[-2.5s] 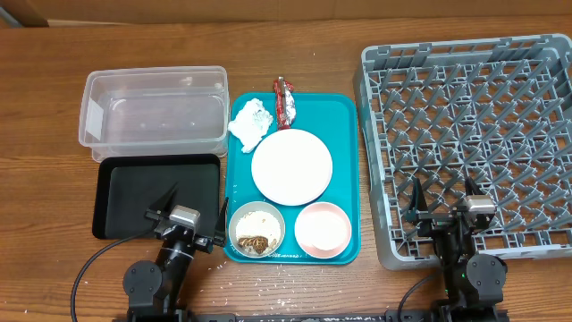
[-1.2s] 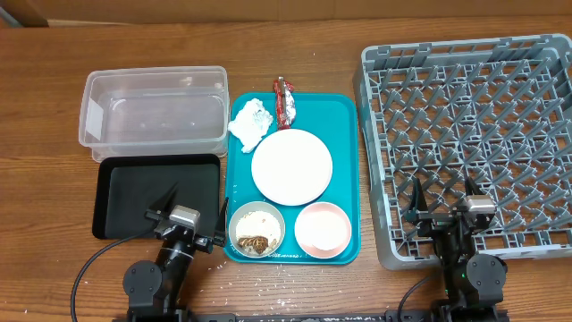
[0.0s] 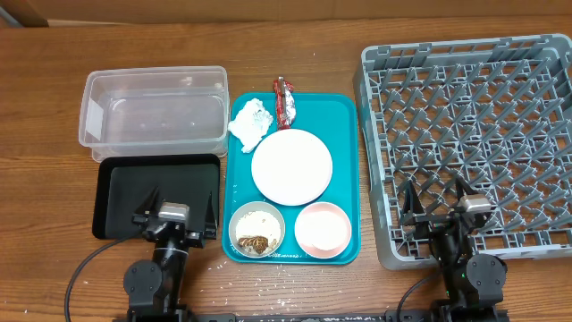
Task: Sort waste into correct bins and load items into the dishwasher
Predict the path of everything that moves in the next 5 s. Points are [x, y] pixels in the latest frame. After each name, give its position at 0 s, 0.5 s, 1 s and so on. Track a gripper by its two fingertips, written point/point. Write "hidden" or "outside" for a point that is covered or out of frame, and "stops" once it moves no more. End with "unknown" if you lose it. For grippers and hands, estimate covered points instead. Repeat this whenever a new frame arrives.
white cup: [326, 231] [326, 231] [326, 231] [326, 231] [326, 231] [301, 160] [298, 154] [297, 162] [393, 161] [408, 206] hidden
robot's left gripper: [161, 186]/[210, 192] [179, 181]/[224, 196] [183, 154]/[227, 161] [278, 210]/[310, 221] [308, 224]/[309, 224] [284, 158]/[284, 158] [281, 150]/[281, 150] [291, 155]/[291, 156] [241, 150]/[264, 143] [209, 161]/[246, 160] [146, 185]/[195, 167]
robot's right gripper: [409, 181]/[455, 178] [399, 193]/[442, 180] [403, 176]/[448, 173] [390, 158]/[429, 164] [393, 166]/[426, 173] [386, 166]/[408, 166] [331, 177]/[340, 149] [302, 184]/[308, 161] [403, 186]/[430, 193] [401, 198]/[440, 214] [346, 205]/[372, 202]

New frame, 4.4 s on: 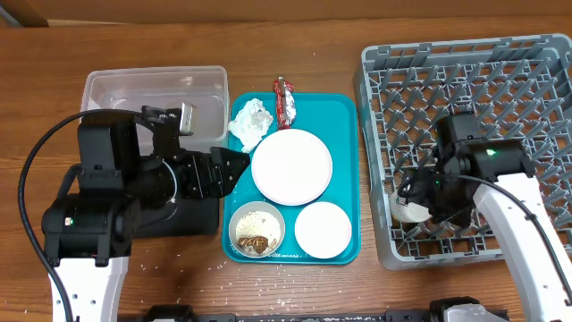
pink bowl: [323, 230] [323, 230] [323, 230] [336, 197] [448, 122] [528, 109] [512, 118] [516, 120] [480, 133] [466, 142] [466, 142]
robot's left gripper: [210, 157]/[248, 157] [164, 181]/[211, 167] [132, 194]/[182, 172] [134, 193]/[184, 171] [142, 195]/[190, 174] [147, 199]/[195, 178] [148, 200]/[196, 179] [148, 201]/[196, 179] [148, 201]/[196, 180] [130, 180]/[183, 159] [108, 188]/[166, 166]
robot's right gripper: [403, 200]/[439, 214] [366, 196]/[394, 195] [339, 220]/[358, 218] [357, 218]/[357, 218] [496, 135]/[496, 135] [543, 142]/[543, 142] [519, 140]/[519, 140] [531, 136]/[532, 136] [475, 135]/[503, 142] [331, 150]/[361, 153] [315, 188]/[331, 196]

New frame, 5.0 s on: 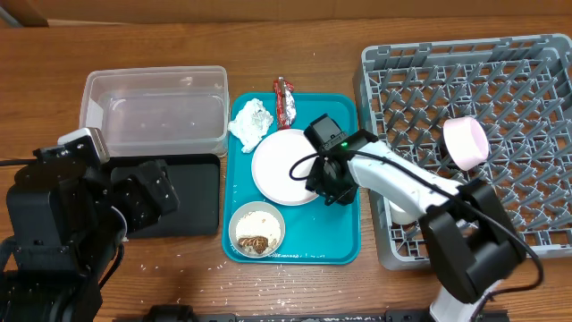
pale pink plate: [291, 166] [295, 155] [384, 129] [474, 102] [509, 89] [473, 94] [467, 97] [462, 99] stops
robot's right gripper: [315, 188]/[331, 196] [334, 168]/[334, 169] [463, 110]/[463, 110] [562, 118]/[563, 118] [542, 128]/[542, 128] [492, 122]/[514, 128] [476, 122]/[502, 128] [330, 157]/[354, 155] [280, 201]/[300, 197] [297, 172]/[318, 170] [280, 201]/[302, 196]

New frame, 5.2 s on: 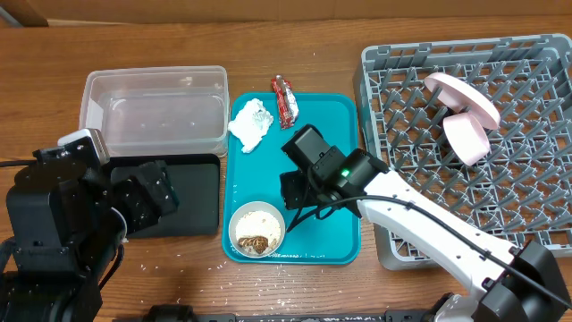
grey bowl: [256, 229] [256, 229] [256, 229] [256, 229] [256, 229] [256, 229] [258, 225] [260, 218] [255, 199] [222, 185] [184, 172]
white rice: [257, 229] [257, 229] [257, 229] [257, 229] [257, 229] [257, 229] [259, 226] [261, 220] [256, 203] [223, 200] [183, 203]
brown food scrap: [253, 243] [253, 243] [253, 243] [253, 243] [253, 243] [253, 243] [255, 239] [258, 233] [255, 214] [215, 213] [166, 216]
robot's left gripper: [108, 189]/[166, 166] [108, 189]/[166, 166] [108, 189]/[166, 166] [108, 189]/[166, 167] [108, 189]/[165, 167] [108, 189]/[165, 167] [199, 183]/[236, 169] [281, 220]/[292, 222] [288, 211]/[288, 211] [201, 168]/[201, 168] [171, 168]/[171, 168]
robot's right gripper: [284, 194]/[307, 190] [266, 205]/[307, 200] [353, 154]/[401, 137] [424, 177]/[474, 175] [404, 184]/[449, 176] stops

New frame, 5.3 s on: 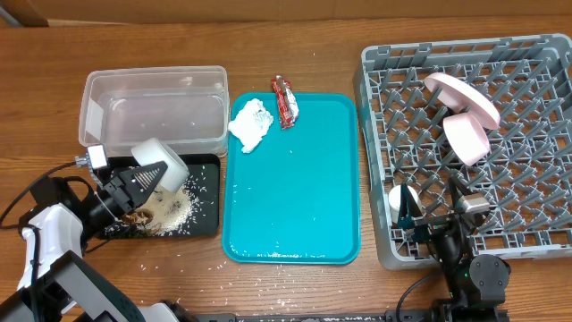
grey bowl: [161, 165] [234, 122] [342, 99] [418, 119] [408, 128] [399, 137] stops
red foil wrapper: [284, 102] hidden hidden [284, 102] [284, 102] [284, 102] [284, 102] hidden hidden [206, 115] [206, 115]
robot's left gripper: [165, 164]/[165, 164] [199, 164]/[199, 164] [387, 102]/[387, 102] [428, 117]/[431, 117] [390, 115]/[404, 110] [292, 108]/[329, 99] [270, 104]/[302, 106] [289, 111]/[289, 111] [185, 128]/[214, 113] [260, 109]/[299, 116] [268, 134]/[268, 134]

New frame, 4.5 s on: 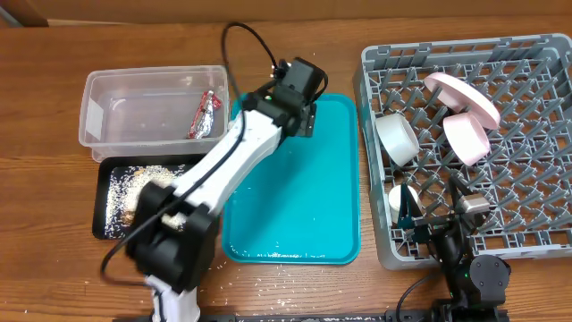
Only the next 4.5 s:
crumpled white napkin: hidden [250, 124] [261, 91] hidden [171, 115] stops
robot's left gripper: [260, 109]/[299, 116] [268, 134]/[268, 134] [234, 97]/[234, 97] [172, 119]/[211, 113] [111, 213]/[173, 197] [125, 142]/[189, 142] [163, 182]/[213, 187] [172, 189]/[218, 192] stops

